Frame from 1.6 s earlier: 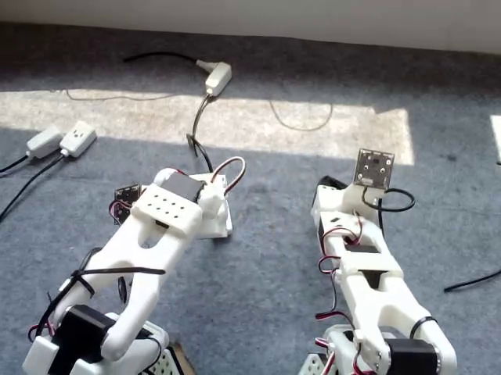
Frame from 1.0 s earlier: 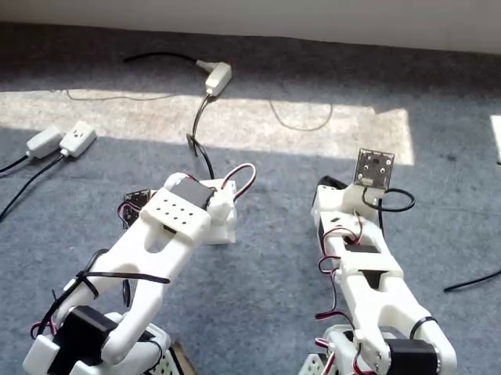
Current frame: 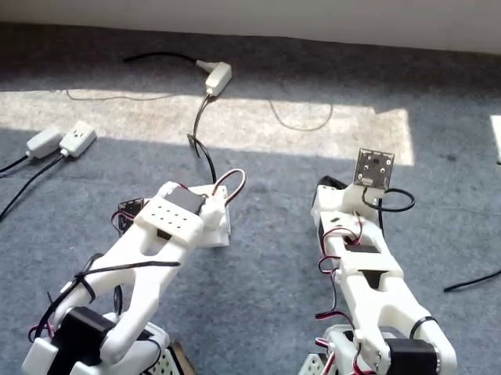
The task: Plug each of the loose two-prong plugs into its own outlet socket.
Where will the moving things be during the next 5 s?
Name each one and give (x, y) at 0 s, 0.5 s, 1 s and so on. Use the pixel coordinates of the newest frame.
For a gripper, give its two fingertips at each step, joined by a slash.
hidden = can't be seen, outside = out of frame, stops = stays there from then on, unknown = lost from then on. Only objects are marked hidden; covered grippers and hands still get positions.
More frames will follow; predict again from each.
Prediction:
white outlet socket with black cord: (216, 201) (217, 199) (218, 198) (219, 197) (219, 195) (229, 174) (240, 150) (225, 144) (201, 118) (202, 113) (213, 118)
white plug with black cord: hidden hidden hidden hidden hidden hidden (219, 166) (204, 165) (184, 143) (184, 132) (190, 124)
left gripper: (210, 217)/(208, 229) (211, 216)/(209, 228) (212, 215)/(210, 226) (212, 212)/(211, 223) (213, 208)/(212, 219) (221, 185)/(219, 195) (231, 160)/(227, 169) (216, 154)/(213, 163) (194, 133)/(192, 142) (192, 127)/(188, 134) (198, 129)/(188, 130)
right gripper: (329, 181)/(341, 186) (329, 181)/(341, 186) (329, 181)/(341, 186) (329, 181)/(341, 186) (329, 181)/(341, 186) (319, 185)/(330, 187) (322, 180)/(334, 182) (325, 180)/(337, 182) (330, 180)/(341, 183) stops

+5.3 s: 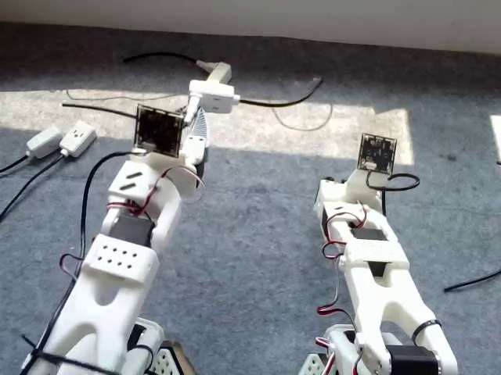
white outlet socket with black cord: (218, 98) (230, 104) (230, 86) (229, 81) (228, 102) stops
white plug with black cord: (193, 102) (203, 102) (203, 83) (204, 78) (204, 95) stops
left gripper: (200, 108)/(189, 107) (212, 111)/(200, 109) (211, 93)/(199, 91) (211, 87)/(199, 85) (241, 83)/(203, 83) (150, 38)/(108, 41) (88, 78)/(55, 74) (41, 141)/(19, 127) (48, 152)/(29, 135) (54, 151)/(35, 135) (56, 145)/(37, 128)
right gripper: (330, 180)/(341, 183) (328, 180)/(339, 183) (327, 187)/(338, 189) stops

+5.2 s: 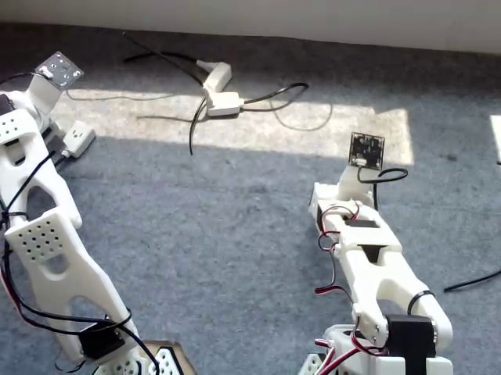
white outlet socket with black cord: (44, 137) (46, 138) (48, 138) (48, 140) (58, 136) (41, 109) (66, 118) (156, 189) (190, 233) (190, 240) (200, 239)
left gripper: (56, 142)/(36, 125) (52, 150)/(33, 132) (49, 156)/(31, 138) (49, 156)/(33, 140) (60, 149)/(46, 134) (44, 123)/(30, 107) (66, 133)/(52, 116) (150, 203)/(139, 184) (187, 245)/(176, 225) (189, 251)/(176, 227) (197, 251)/(176, 217)

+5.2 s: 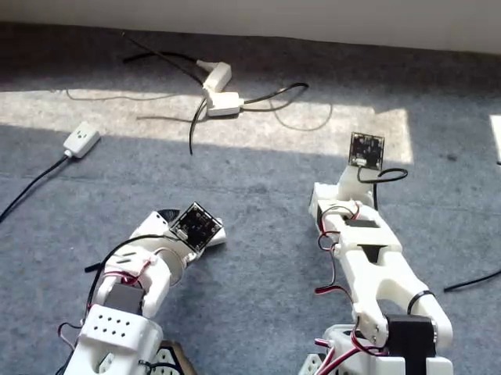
white outlet socket with black cord: (204, 238) (207, 258) (208, 273) (209, 271) (210, 269) (213, 259) (222, 216) (221, 191) (213, 179) (208, 177) (208, 177)
left gripper: (200, 251)/(176, 213) (201, 269)/(187, 241) (202, 284)/(196, 263) (205, 282)/(201, 262) (209, 280)/(205, 260) (214, 271)/(210, 251) (227, 229)/(214, 210) (234, 201)/(213, 181) (236, 188)/(207, 162) (274, 181)/(241, 166) (275, 192)/(244, 176)
right gripper: (326, 190)/(337, 191) (326, 190)/(337, 191) (326, 190)/(337, 191) (326, 190)/(337, 191) (326, 190)/(337, 191) (326, 190)/(337, 191) (326, 190)/(337, 191) (326, 190)/(337, 191) (326, 190)/(337, 191) (402, 188)/(413, 192) outside

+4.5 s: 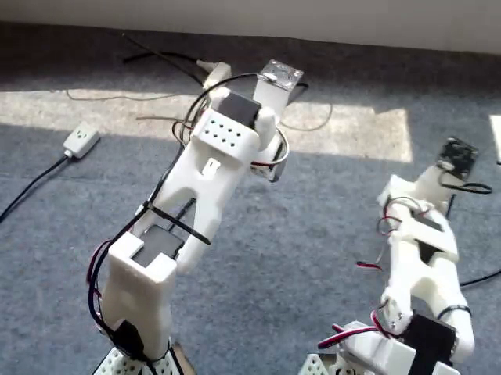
white two-prong plug with black cord: hidden hidden hidden hidden hidden hidden hidden (372, 47) (261, 126) (173, 197) (148, 227)
left gripper: (274, 181)/(241, 166) (275, 192)/(244, 176) (275, 200)/(246, 184) (273, 199)/(244, 183) (270, 198)/(241, 181) (270, 198)/(241, 181) (271, 198)/(242, 181) (223, 168)/(190, 155) (105, 156)/(67, 149) (37, 172)/(5, 171) (22, 191)/(1, 194)
right gripper: (402, 188)/(413, 192) outside outside outside outside outside (481, 133)/(494, 138) (409, 73)/(423, 77) (251, 111)/(265, 109) (169, 147)/(193, 142) (162, 135)/(202, 131)

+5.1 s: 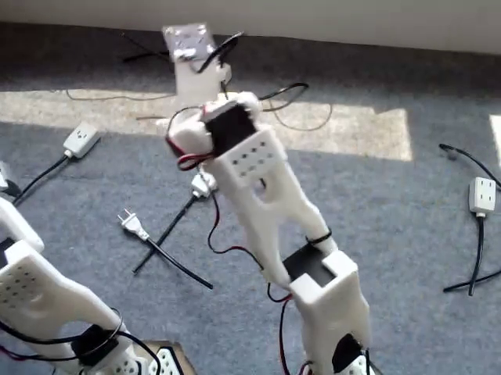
white two-prong plug with black cord: (142, 234) (142, 234) (142, 234) (142, 234) (142, 234) (137, 234) (132, 235) (127, 231) (120, 213) (114, 195) (145, 166)
left gripper: (19, 195)/(0, 199) (95, 209)/(51, 195) (141, 218)/(107, 233) (145, 219)/(117, 235) (147, 220)/(125, 236) (140, 220)/(121, 233) (133, 219)/(117, 230) (127, 215)/(114, 224) (125, 198)/(112, 204) (123, 181)/(109, 184) (158, 157)/(142, 157)
right gripper: (160, 133)/(204, 129) (323, 103)/(374, 102) (324, 171)/(364, 158) (319, 186)/(356, 175) (315, 198)/(349, 189) (315, 198)/(349, 189) (315, 198)/(349, 189) (314, 199)/(349, 190) (313, 202)/(347, 193) (312, 206)/(345, 196) (311, 209)/(344, 198)

